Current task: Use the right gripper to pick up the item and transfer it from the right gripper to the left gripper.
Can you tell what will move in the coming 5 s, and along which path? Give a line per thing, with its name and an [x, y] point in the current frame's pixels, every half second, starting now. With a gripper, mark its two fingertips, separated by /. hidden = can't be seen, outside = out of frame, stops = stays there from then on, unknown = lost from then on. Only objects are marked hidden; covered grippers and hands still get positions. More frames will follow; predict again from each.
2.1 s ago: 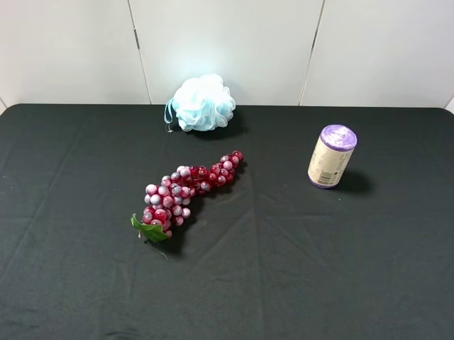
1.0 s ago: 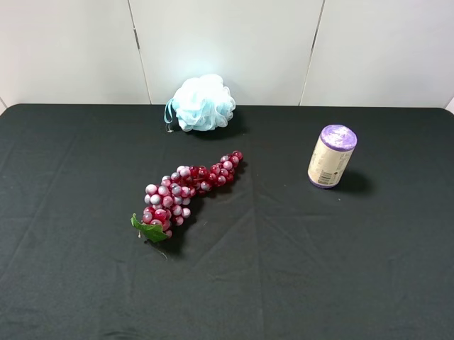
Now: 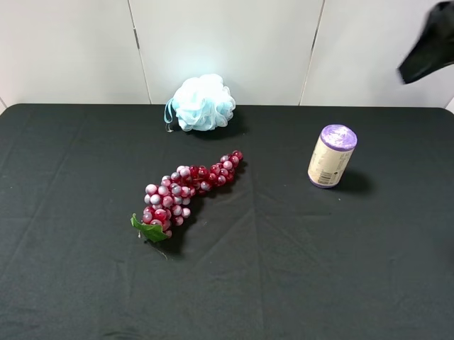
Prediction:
purple roll with beige label: [332, 157] [332, 157] [332, 157] [332, 157] [332, 157] [332, 157] [332, 157] [332, 152] [335, 131] [327, 95] [298, 81]
right gripper: [402, 76]/[453, 64] [360, 106]/[420, 94] [339, 125]/[392, 115] [326, 133]/[375, 124] [316, 144]/[361, 134] [312, 154]/[355, 144] [313, 159]/[350, 149] [318, 152]/[347, 145] [321, 131]/[350, 124] [312, 95]/[343, 89] [281, 81]/[314, 75]

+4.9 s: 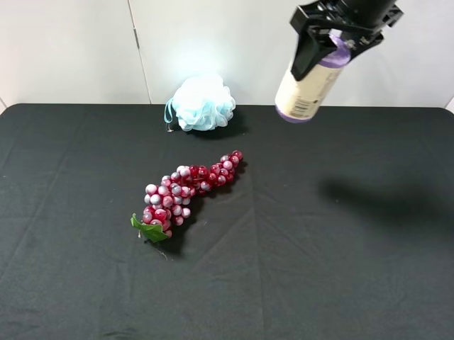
purple roll with beige label: [313, 77] [251, 92] [216, 108] [209, 108] [203, 110] [195, 109] [192, 108] [198, 85] [189, 80] stops
left gripper: outside outside outside outside outside outside [69, 197]/[31, 142] [139, 176]/[107, 118] [171, 156]/[143, 98] [199, 134]/[169, 82] [210, 123]/[182, 77]
right gripper: [297, 76]/[328, 72] [234, 96]/[268, 86] [204, 122]/[228, 103] [207, 128]/[217, 105] [203, 130]/[211, 106] [187, 125]/[205, 104] [177, 120]/[201, 101] [181, 83]/[210, 72] [172, 74]/[206, 67] stops

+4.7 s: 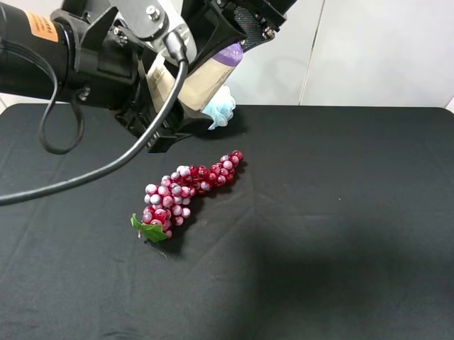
purple roll with beige label: [189, 79] [189, 78] [188, 77] [188, 77] [188, 77] [189, 76] [189, 76] [189, 76] [178, 106] [166, 137] [164, 143]
left gripper: [211, 124]/[181, 74] [209, 122]/[184, 80] [208, 122]/[187, 84] [208, 122]/[187, 85] [208, 123]/[187, 85] [209, 123]/[187, 86] [209, 124]/[187, 86] [209, 124]/[187, 86] [198, 152]/[177, 111] [186, 180]/[166, 138] [184, 187]/[164, 144]
right gripper: [173, 74]/[206, 67] [173, 72]/[205, 66] [172, 71]/[204, 65] [175, 70]/[213, 66] [178, 70]/[223, 66] [194, 81]/[243, 75] [260, 140]/[307, 116] [360, 216]/[404, 180] outside outside outside

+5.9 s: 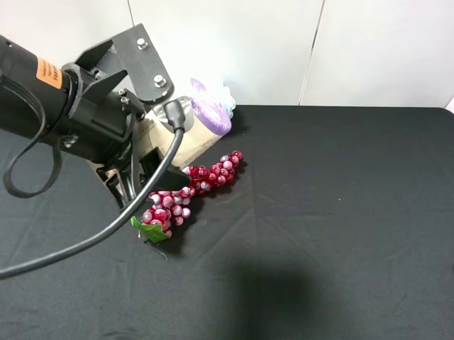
purple roll with beige label: [167, 138] [167, 136] [123, 113] [68, 113] [64, 151] [75, 166] [79, 171] stops
left gripper: [187, 183]/[167, 140] [188, 181]/[168, 137] [144, 156]/[119, 121] [88, 149]/[59, 127] [81, 179]/[53, 161] [91, 189]/[59, 174] [98, 188]/[55, 176] outside outside outside outside

